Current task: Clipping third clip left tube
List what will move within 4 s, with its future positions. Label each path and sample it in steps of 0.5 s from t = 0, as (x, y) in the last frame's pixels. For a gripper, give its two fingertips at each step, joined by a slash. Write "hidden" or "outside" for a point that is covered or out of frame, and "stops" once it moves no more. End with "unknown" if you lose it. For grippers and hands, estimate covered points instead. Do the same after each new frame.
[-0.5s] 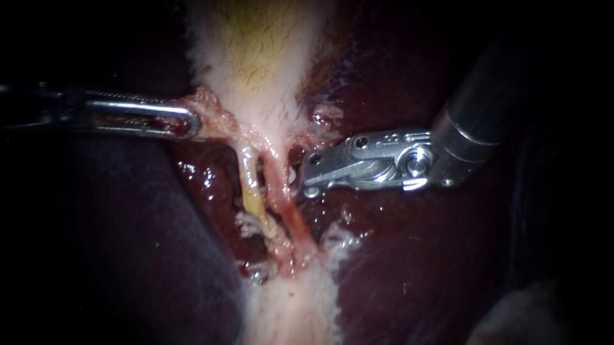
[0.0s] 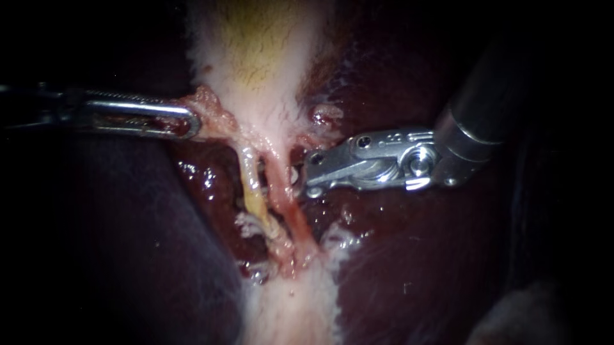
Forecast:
white surgical clip: (290, 176) (293, 179) (296, 182) (296, 184) (282, 179) (266, 180) (255, 174) (251, 166) (248, 164)
right gripper: (270, 195)/(264, 166) (266, 202)/(265, 164) (262, 209)/(267, 162) (257, 214)/(266, 161) (247, 209)/(258, 161) (233, 209)/(242, 162) (221, 203)/(223, 156) (213, 191)/(216, 151) (210, 176)/(213, 159)

